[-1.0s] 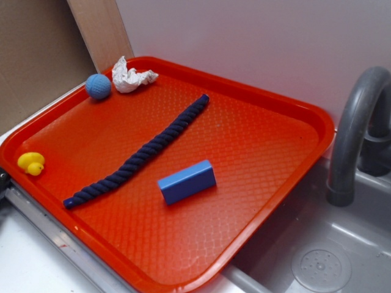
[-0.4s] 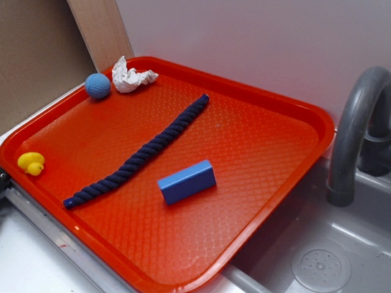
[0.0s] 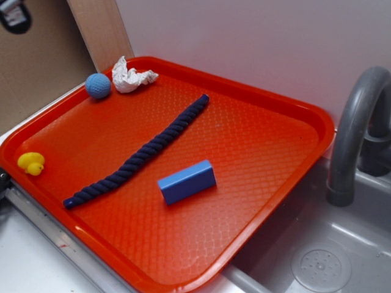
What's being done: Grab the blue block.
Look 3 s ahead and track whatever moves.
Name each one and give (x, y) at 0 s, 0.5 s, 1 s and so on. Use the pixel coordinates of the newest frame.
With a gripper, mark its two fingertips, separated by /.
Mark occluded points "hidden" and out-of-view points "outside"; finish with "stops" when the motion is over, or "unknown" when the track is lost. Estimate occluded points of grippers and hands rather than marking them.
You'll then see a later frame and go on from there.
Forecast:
blue block: (187, 182) (187, 182) (187, 182) (187, 182) (184, 180) (163, 153) (119, 85)
robot's right gripper: (2, 4)/(11, 16) (75, 43)/(83, 63) (116, 109)/(130, 137) (142, 145)/(155, 179) (156, 170)/(166, 203) (137, 148)/(146, 167) (38, 36)/(54, 43)

